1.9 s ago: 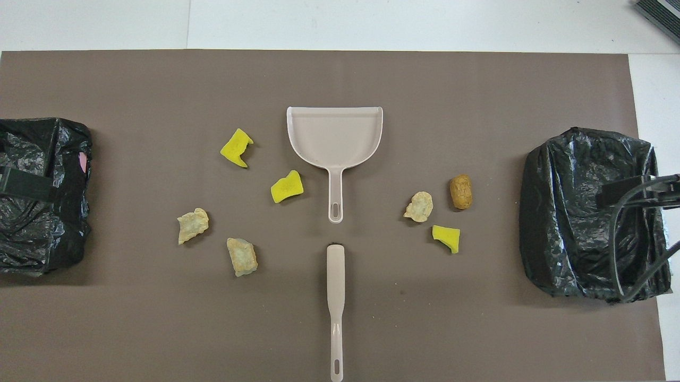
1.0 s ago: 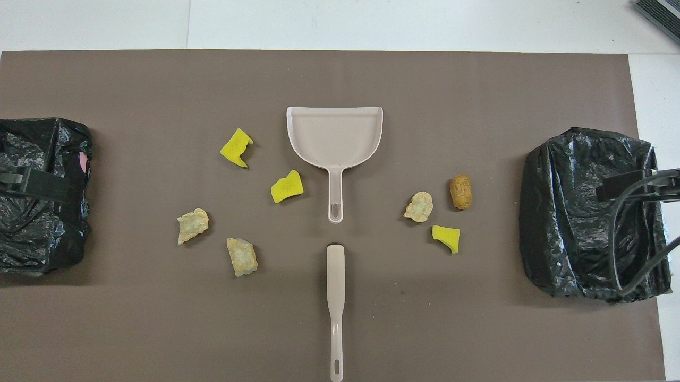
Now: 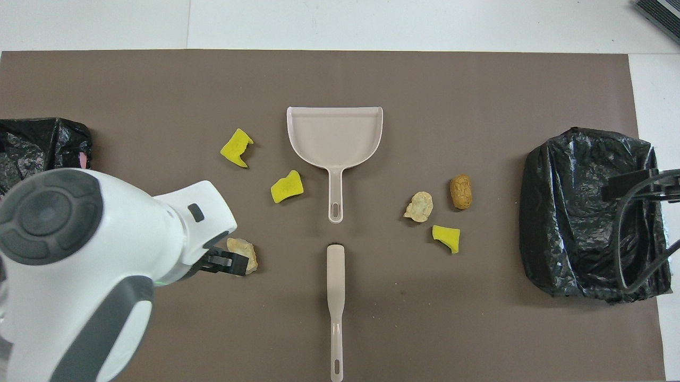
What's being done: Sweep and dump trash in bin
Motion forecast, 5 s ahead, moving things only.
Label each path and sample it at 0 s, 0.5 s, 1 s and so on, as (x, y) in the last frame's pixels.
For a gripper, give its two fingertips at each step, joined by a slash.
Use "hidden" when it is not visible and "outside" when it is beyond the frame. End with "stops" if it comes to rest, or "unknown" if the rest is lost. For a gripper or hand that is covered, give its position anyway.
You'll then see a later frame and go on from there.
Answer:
beige dustpan: (335, 144) (335, 144) (335, 144) (335, 144) (335, 144) (335, 144) (335, 144) (335, 141) (342, 128) (357, 127) (359, 161)
beige hand brush: (336, 310) (336, 310) (336, 310) (336, 310) (336, 310) (334, 310) (324, 302) (293, 275) (270, 259) (221, 250) (166, 251)
robot's left gripper: (234, 264)/(182, 253) (299, 303)/(251, 298) (340, 335)/(297, 331) (359, 340)/(320, 336) (351, 340)/(331, 338) (342, 335)/(331, 332) (324, 326)/(313, 324) (296, 301)/(284, 299) (275, 284)/(264, 282) (227, 277)/(215, 277) (169, 278)/(156, 281)
robot's right gripper: (669, 195)/(607, 194) (646, 188)/(585, 190) (511, 152)/(462, 162) (435, 165)/(392, 166) (376, 198)/(334, 198) (361, 204)/(323, 205) (361, 203)/(325, 203) (348, 203)/(335, 204) (359, 184)/(346, 186) (409, 183)/(397, 189) (433, 189)/(426, 201)

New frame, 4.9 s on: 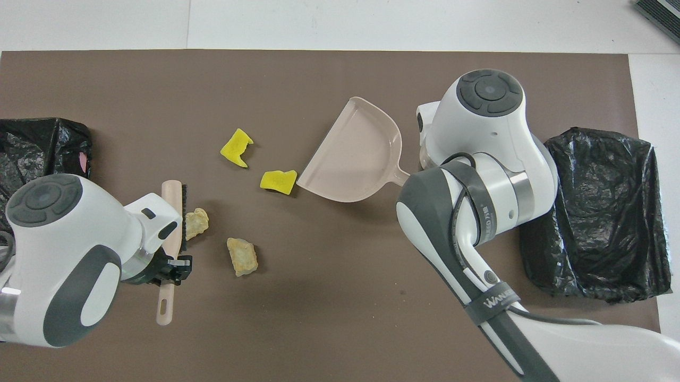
beige dustpan: (359, 156) (357, 181) (346, 196) (340, 198) stops
beige hand brush: (169, 249) (153, 259) (190, 258) (235, 232) (275, 239) (285, 239) (241, 209) (184, 151) (191, 157) (227, 193) (258, 212)
curved yellow sponge scrap: (236, 147) (236, 147) (236, 147) (236, 147) (240, 145) (243, 143) (243, 143) (243, 143) (243, 143) (270, 175) (298, 194)
yellow sponge scrap: (278, 181) (278, 181) (278, 181) (280, 181) (322, 191) (353, 199) stops
pale ragged bread piece: (192, 225) (192, 225) (209, 223) (254, 204) (300, 209) (327, 215) (323, 214) (321, 212) (321, 211) (321, 211) (325, 215)
robot's left gripper: (178, 278)/(165, 280) (164, 285)/(151, 289) (205, 280)/(193, 284) (246, 258)/(235, 260) (277, 255)/(266, 255) (296, 279)/(284, 277) (247, 241)/(235, 241) (178, 178)/(167, 175) (185, 185)/(175, 181) (211, 219)/(202, 214) (261, 252)/(252, 246)
robot's right gripper: (429, 188)/(421, 200) (436, 191)/(432, 205) (418, 202)/(415, 216) (412, 207)/(408, 220) stops

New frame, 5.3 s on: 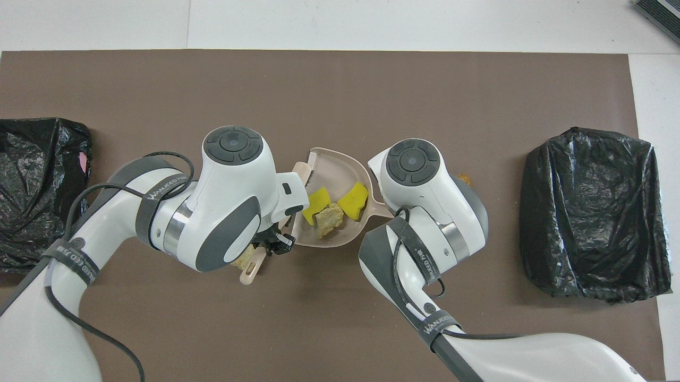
beige dustpan: (335, 199) (331, 219) (326, 238) stops
beige hand brush: (277, 221) (249, 255) (216, 300) (235, 297) (264, 292) (300, 282) (310, 270) (292, 265) (262, 254) (275, 256) (274, 260)
curved yellow sponge scrap: (316, 204) (305, 223) (300, 245) (300, 243) (307, 240) (327, 233) (335, 231) stops
yellow sponge scrap: (353, 201) (348, 214) (342, 227) (344, 229) (346, 228) (351, 228) stops
pale ragged bread piece: (329, 219) (325, 236) (323, 255) (324, 255) (325, 254) (331, 256) stops
bread chunk with orange crust: (248, 253) (248, 252) (250, 250) (256, 248) (271, 242) (305, 229) (308, 221) (293, 219) (295, 219) (306, 221) (311, 223)
robot's left gripper: (270, 249)/(259, 245) (259, 278)/(246, 277) (226, 319)/(213, 322) (244, 319)/(232, 324) (275, 315)/(263, 319) (316, 309)/(304, 312) (317, 295)/(305, 296) (304, 298)/(291, 298) (266, 280)/(253, 281) (275, 283)/(263, 282) (291, 289)/(279, 287)
robot's right gripper: (407, 208)/(405, 221) (406, 209)/(406, 223) (397, 217)/(399, 230) (400, 219)/(402, 232) (401, 225)/(401, 238) stops

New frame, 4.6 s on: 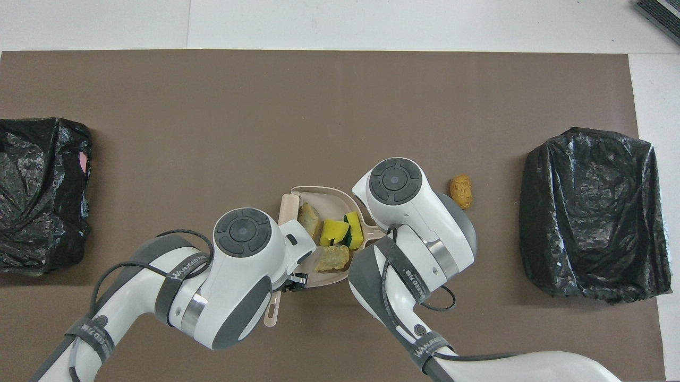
beige dustpan: (329, 236) (329, 236) (331, 233) (355, 212) (411, 176) (492, 161) (580, 163) (641, 185) (654, 204) (659, 207) (660, 207)
beige hand brush: (280, 258) (272, 261) (270, 275) (277, 307) (296, 338) (308, 348) stops
curved yellow sponge scrap: (334, 232) (335, 232) (338, 231) (363, 210) (419, 175) (500, 161) (590, 164) (651, 184) (650, 201) (644, 207) (627, 209)
yellow sponge scrap: (354, 229) (354, 229) (356, 227) (381, 209) (438, 179) (519, 168) (607, 175) (670, 196) (669, 204) (665, 205) (648, 205)
pale ragged bread piece: (333, 259) (333, 259) (334, 257) (356, 237) (406, 204) (481, 190) (566, 193) (630, 214) (635, 233) (617, 238) (598, 233)
bread chunk with orange crust: (309, 222) (312, 223) (313, 222) (336, 200) (391, 163) (471, 146) (560, 148) (619, 170) (620, 192) (617, 197) (591, 197)
robot's left gripper: (282, 285)/(271, 283) (285, 289)/(273, 288) (275, 295)/(262, 296) (286, 342)/(273, 345) (316, 375)/(304, 376) outside outside (336, 343)/(300, 341) (305, 251)/(262, 246) (201, 184)/(149, 179) (96, 181)/(34, 171)
robot's right gripper: (401, 225)/(401, 239) (401, 225)/(401, 239) (401, 225)/(401, 239) (426, 209)/(425, 223) (495, 180)/(493, 194) (578, 177)/(575, 192) (676, 192)/(671, 206) outside outside outside outside

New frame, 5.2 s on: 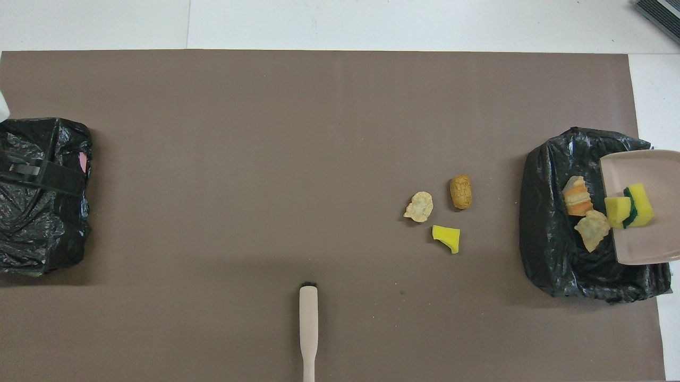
beige dustpan: (659, 207) (662, 206) (666, 201) (652, 188) (605, 169) (508, 145) (416, 138) (365, 143) (335, 153) (317, 162) (314, 167)
curved yellow sponge scrap: (618, 210) (604, 211) (602, 203) (602, 199) hidden hidden (616, 203) stops
yellow sponge scrap: (639, 205) (626, 204) (608, 190) (608, 185) hidden hidden (615, 186) stops
robot's left gripper: (75, 187)/(11, 176) (64, 199)/outside (57, 201)/outside (54, 200)/outside (53, 200)/outside (53, 201)/outside (54, 201)/outside (54, 202)/outside (59, 205)/outside stops
robot's right gripper: outside outside outside outside outside (591, 207)/(575, 220) (451, 216)/(434, 221) (377, 218)/(362, 219) (339, 221)/(324, 219) (315, 236)/(301, 234) (315, 235)/(301, 234)

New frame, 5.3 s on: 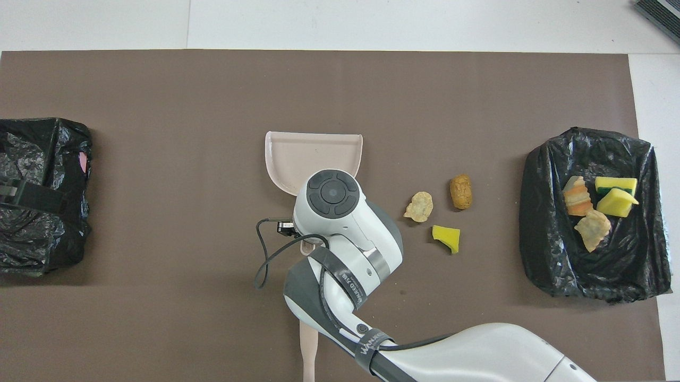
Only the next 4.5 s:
robot's left gripper: (59, 206)/outside (64, 206)/outside (87, 199)/(24, 185) (183, 192)/(130, 178) (268, 206)/(223, 195) (319, 223)/(279, 217) (327, 226)/(289, 221) (316, 218)/(300, 216) (314, 217)/(301, 215) (305, 214)/(292, 211)
robot's right gripper: (318, 234)/(300, 233) (334, 226)/(294, 224) (348, 268)/(303, 269) (346, 341)/(300, 345) (339, 365)/(295, 367) outside outside outside stops

